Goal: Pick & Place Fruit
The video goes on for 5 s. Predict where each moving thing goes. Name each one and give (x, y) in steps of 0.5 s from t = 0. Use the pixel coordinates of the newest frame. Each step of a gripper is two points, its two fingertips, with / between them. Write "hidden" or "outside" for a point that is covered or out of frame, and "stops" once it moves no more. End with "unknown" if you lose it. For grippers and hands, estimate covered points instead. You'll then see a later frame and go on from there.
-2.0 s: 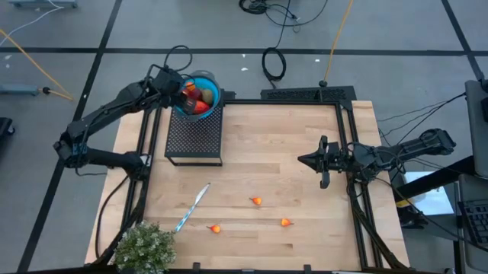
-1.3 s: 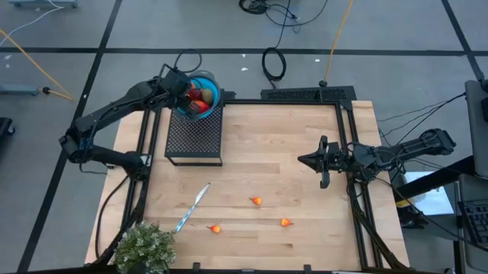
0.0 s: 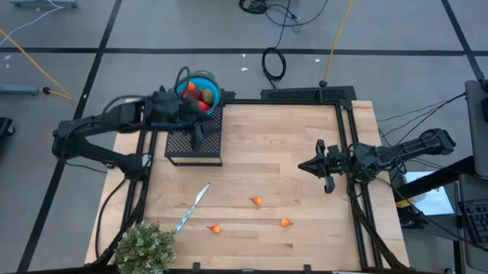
small orange-yellow toy fruit: (215, 228) (215, 228) (215, 228) (215, 228) (215, 228) (215, 228) hidden hidden hidden (228, 218) (232, 227)
robot's left gripper: (215, 116)/(219, 127) (228, 164)/(228, 171) (224, 205)/(224, 210) (217, 226)/(216, 232) (209, 231)/(209, 236) (212, 225)/(211, 237) (218, 225)/(216, 238) (219, 223)/(218, 235) (217, 228)/(217, 234) (226, 218)/(225, 224) (239, 229)/(235, 236)

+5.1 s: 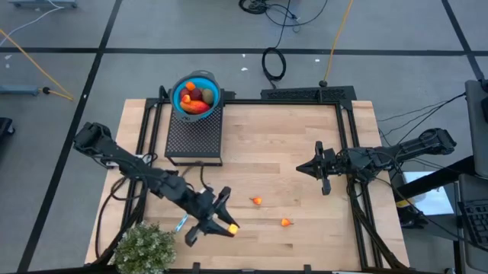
small orange-yellow toy fruit: (233, 229) (224, 221) (215, 214) (217, 206) (226, 197) (235, 189) (227, 171) (217, 155) hidden (198, 100) hidden
robot's left gripper: (238, 231)/(233, 237) (208, 241)/(200, 248) (195, 249)/(187, 256) (200, 177)/(195, 184) (187, 163)/(181, 170) (240, 185)/(239, 190) (235, 180)/(237, 182) (215, 146)/(218, 150) (200, 109)/(204, 114) (199, 99)/(202, 103) (204, 101)/(207, 105)

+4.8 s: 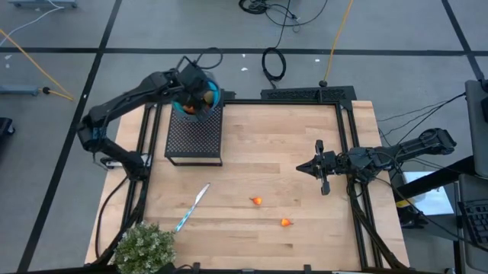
robot's left gripper: (203, 101)/(206, 104) (204, 102)/(207, 106) (204, 101)/(208, 106) (202, 92)/(208, 101) (214, 113)/(218, 121) (245, 161)/(245, 172) (265, 198)/(265, 209) (265, 201)/(266, 211) (263, 193)/(264, 204) (257, 191)/(258, 205) (259, 193)/(258, 207)
robot's right gripper: (296, 168)/(296, 168) (296, 167)/(296, 167) (296, 167)/(296, 167) (296, 167)/(296, 167) (296, 167)/(296, 167) (296, 168)/(296, 168) (296, 169)/(296, 169) (296, 169)/(296, 169) (301, 174)/(301, 174) (308, 175)/(308, 175) (309, 175)/(309, 175)

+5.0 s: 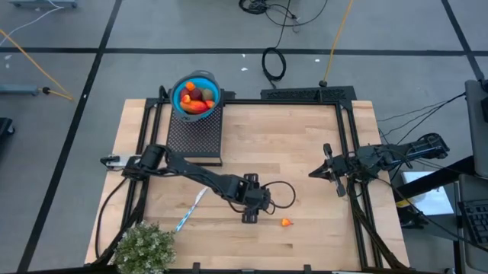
small orange-yellow toy fruit: hidden hidden hidden hidden (269, 184) (264, 174) (257, 171) (241, 189) (207, 222) (230, 222) (248, 191)
robot's left gripper: (259, 193)/(258, 207) (259, 194)/(258, 208) (259, 197)/(258, 205) (260, 196)/(260, 202) (271, 186)/(271, 192) (270, 175)/(267, 183) (263, 164)/(258, 172) (242, 205)/(234, 213) (210, 230)/(201, 235) (222, 229)/(212, 234) (256, 191)/(254, 197)

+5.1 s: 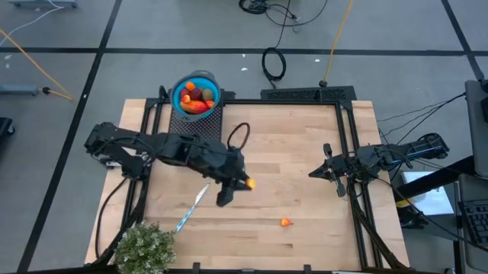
small orange-yellow toy fruit: (250, 183) (236, 142) (232, 118) hidden hidden hidden hidden hidden hidden (206, 88) (206, 88)
robot's left gripper: (252, 183)/(252, 189) (236, 138)/(239, 144) (224, 102)/(228, 107) (203, 78)/(208, 81) (200, 77)/(204, 80) (198, 83)/(202, 86) (198, 83)/(203, 87) (200, 75)/(209, 80) (225, 92)/(228, 97) (234, 124)/(234, 124) (244, 148)/(244, 149)
robot's right gripper: (309, 175)/(309, 175) (309, 175)/(309, 175) (309, 175)/(309, 175) (309, 175)/(309, 175) (309, 175)/(309, 175) (309, 175)/(309, 175) (309, 175)/(309, 175) (309, 173)/(309, 173) (311, 176)/(311, 176) (306, 192)/(306, 192) (307, 211)/(307, 211)

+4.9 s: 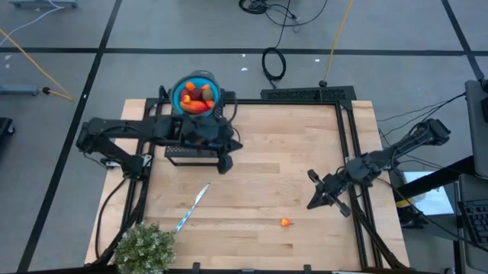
robot's left gripper: (243, 144)/(243, 144) (247, 161)/(247, 161) (230, 168)/(230, 168) (208, 169)/(208, 169) (196, 170)/(196, 171) (188, 171)/(188, 171) (186, 167)/(186, 168) (188, 164)/(188, 165) stops
robot's right gripper: (307, 208)/(307, 208) (304, 217)/(304, 217) (299, 220)/(299, 220) (291, 227)/(291, 227) (281, 229)/(281, 229) (275, 233)/(275, 233) (283, 225)/(283, 225) (287, 227)/(286, 223) (290, 228)/(289, 216) (287, 228)/(287, 218) (285, 226)/(285, 217)

